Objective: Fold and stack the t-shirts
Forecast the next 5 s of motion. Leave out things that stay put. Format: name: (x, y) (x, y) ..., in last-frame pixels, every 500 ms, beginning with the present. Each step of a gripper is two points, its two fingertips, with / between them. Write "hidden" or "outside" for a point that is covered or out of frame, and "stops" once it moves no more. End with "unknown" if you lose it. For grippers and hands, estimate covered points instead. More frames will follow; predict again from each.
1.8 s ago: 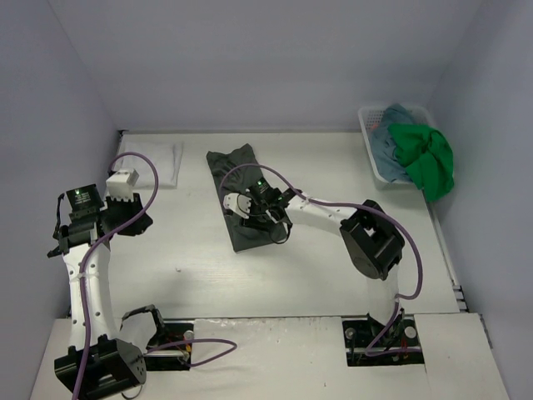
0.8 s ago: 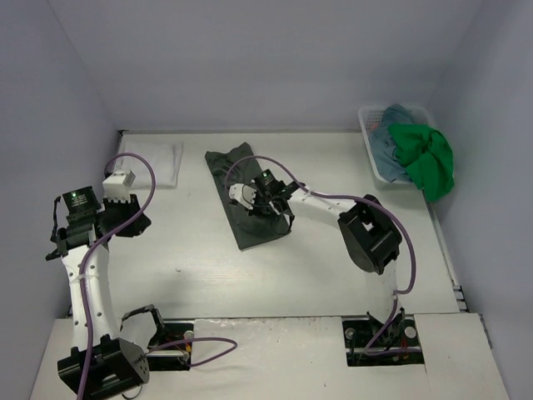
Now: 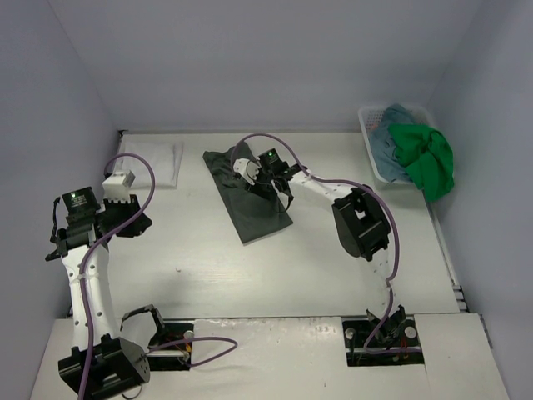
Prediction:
left gripper: (152, 223)/(143, 233) (156, 223)/(147, 232) (163, 222)/(154, 228) (190, 211)/(181, 214) (229, 198)/(224, 198) (239, 198)/(235, 198) (239, 195)/(235, 195) (238, 193)/(234, 193) (236, 197)/(232, 198) (234, 198)/(230, 198) (231, 197)/(228, 197)
right gripper: (247, 189)/(252, 193) (248, 183)/(252, 187) (249, 176)/(253, 181) (248, 183)/(253, 186) (276, 165)/(289, 179) (283, 158)/(300, 177) (282, 160)/(300, 178) (281, 161)/(300, 179) (281, 163)/(300, 181) stops

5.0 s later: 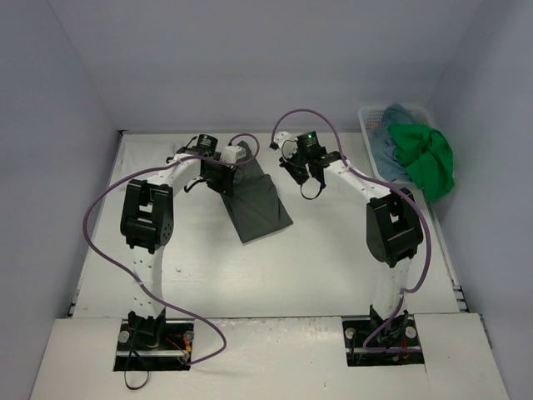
dark grey t-shirt: (248, 193) (248, 193) (248, 193) (248, 193) (249, 193) (246, 194) (246, 194) (246, 194) (246, 194) (246, 193) (249, 209)
left gripper: (232, 197)/(228, 197) (230, 198)/(227, 198) (228, 200)/(225, 200) (229, 204)/(225, 204) (229, 204)/(225, 204) (185, 173)/(175, 176) (167, 195)/(156, 200) (164, 195)/(153, 204) (162, 197)/(151, 206) (163, 198)/(152, 206) (177, 200)/(163, 204)
right gripper: (280, 165)/(299, 184) (276, 168)/(295, 186) (272, 170)/(291, 189) (268, 172)/(289, 190) (267, 174)/(287, 192) (254, 223)/(267, 229) (250, 255)/(253, 262) (246, 261)/(249, 267) (239, 254)/(241, 259) (242, 250)/(243, 255) (249, 260)/(250, 265)

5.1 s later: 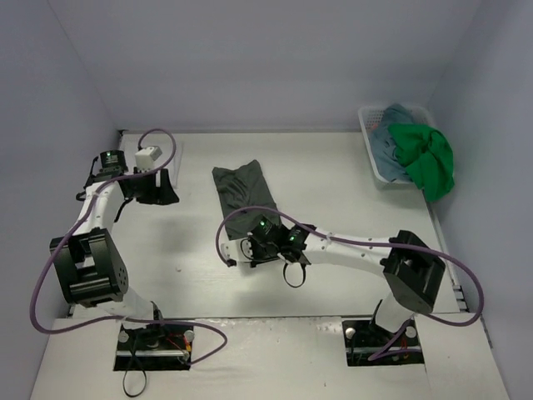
dark grey t-shirt: (249, 212) (251, 226) (253, 226) (258, 228) (262, 230) stops
left gripper: (179, 200)/(165, 204) (218, 187)/(209, 189) (242, 197)/(233, 197) (248, 203)/(239, 204) (253, 208)/(245, 209) (257, 208)/(250, 210) (260, 205)/(253, 206) (262, 198)/(254, 200) (264, 191)/(256, 193) (242, 181)/(233, 181) (222, 184)/(212, 184)
right gripper: (250, 262)/(252, 267) (256, 273)/(258, 279) (256, 270)/(258, 276) (252, 249)/(255, 254) (249, 230)/(252, 234) (248, 220)/(252, 225) (249, 215)/(252, 219) (250, 213)/(253, 217) (251, 211)/(254, 215) (250, 211)/(253, 215) (245, 215)/(249, 219)

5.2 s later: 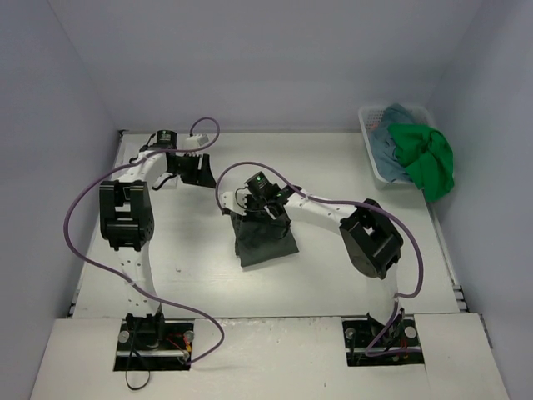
left gripper: (216, 186)/(205, 186) (219, 186)/(207, 187) (234, 191)/(228, 194) (240, 204)/(234, 206) (246, 218)/(241, 219) (252, 220)/(247, 221) (253, 224)/(247, 225) (252, 228)/(247, 230) (253, 230)/(248, 231) (253, 231)/(248, 232) (250, 222)/(245, 223)
right gripper: (243, 217)/(247, 221) (238, 212)/(243, 219) (242, 201)/(251, 208) (267, 195)/(281, 206) (281, 196)/(300, 212) (282, 190)/(301, 210) (283, 207)/(302, 214) (281, 217)/(289, 220) (280, 211)/(288, 215) (279, 206)/(286, 209) (283, 194)/(293, 199)

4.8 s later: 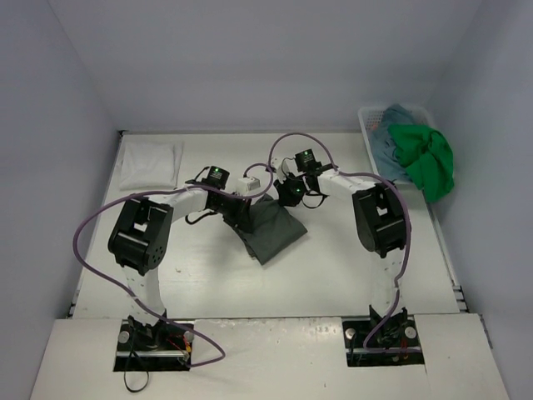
dark grey t-shirt: (267, 228) (267, 228) (267, 228) (267, 229) (267, 229) (267, 228) (267, 228) (268, 227) (272, 210) (275, 207) (280, 207)
left gripper: (253, 232)/(248, 233) (247, 211)/(242, 211) (244, 217)/(239, 217) (242, 223)/(238, 223) (237, 215)/(230, 215) (232, 211)/(222, 211) (232, 220)/(219, 222) (233, 228)/(219, 231) (236, 220)/(223, 228) (246, 200)/(234, 208) (257, 197)/(248, 202)
right gripper: (279, 202)/(286, 206) (288, 184)/(303, 192) (280, 214)/(292, 218) (279, 231)/(288, 233) (281, 234)/(289, 235) (276, 234)/(283, 235) (266, 234)/(272, 235) (261, 233)/(268, 234) (263, 214)/(270, 215) (264, 211)/(271, 212) (268, 208)/(275, 210)

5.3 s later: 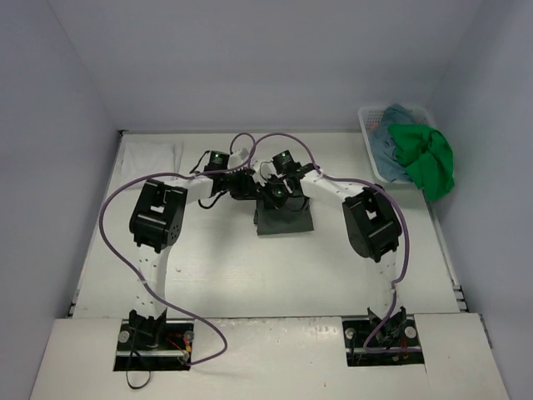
dark grey t-shirt: (283, 208) (285, 209) (273, 209) (272, 211) (271, 210) (271, 210) (271, 210) (272, 212) (269, 213) (248, 206) (218, 194)
left gripper: (262, 196)/(256, 199) (265, 197)/(258, 200) (253, 198)/(247, 199) (251, 196)/(241, 201) (248, 199)/(236, 206) (256, 200)/(242, 208) (266, 201)/(251, 208) (269, 207)/(258, 211) (264, 212)/(259, 214) (242, 206)/(237, 207) (211, 190)/(206, 191)
right gripper: (270, 207)/(277, 208) (271, 207)/(277, 208) (278, 197)/(289, 200) (282, 211)/(289, 213) (281, 214)/(288, 215) (281, 214)/(287, 215) (281, 214)/(287, 215) (282, 215)/(289, 216) (288, 210)/(295, 212) (308, 184)/(321, 190) (312, 190)/(327, 195)

